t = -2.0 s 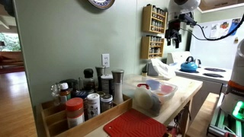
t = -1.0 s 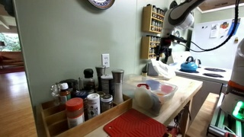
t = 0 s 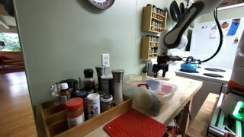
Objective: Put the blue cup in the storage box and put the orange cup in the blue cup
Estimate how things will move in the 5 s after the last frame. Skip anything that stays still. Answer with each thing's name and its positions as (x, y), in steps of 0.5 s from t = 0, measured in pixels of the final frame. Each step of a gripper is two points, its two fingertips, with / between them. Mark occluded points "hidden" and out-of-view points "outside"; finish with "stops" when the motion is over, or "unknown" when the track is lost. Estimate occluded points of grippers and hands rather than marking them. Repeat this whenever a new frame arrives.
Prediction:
blue cup: (153, 84) (153, 84) (153, 84) (151, 79) (147, 68) (142, 67) (135, 73) (131, 79) (130, 84) (130, 86) (129, 88)
gripper: (163, 77)/(156, 78) (161, 80)/(154, 81) (158, 83)/(156, 83) (155, 79)/(155, 79) (151, 62)/(151, 62) (146, 65)/(145, 65) (139, 72)/(139, 72) (134, 76)/(133, 76) (132, 78)/(131, 78) (133, 82)/(133, 83) (135, 72)/(132, 73)

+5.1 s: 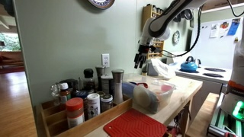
orange cup: (166, 89) (166, 89) (166, 89) (166, 89) (166, 89) (165, 84) (164, 76) (152, 59) (140, 67) (133, 76) (132, 82)
gripper: (140, 68)/(136, 69) (164, 68)/(160, 68) (176, 77)/(172, 78) (175, 82)/(170, 82) (173, 88)/(169, 88) (170, 89)/(170, 89) (166, 76)/(166, 76) (153, 58)/(153, 58) (141, 67)/(141, 67) (134, 75)/(133, 75) (133, 81)/(133, 82)

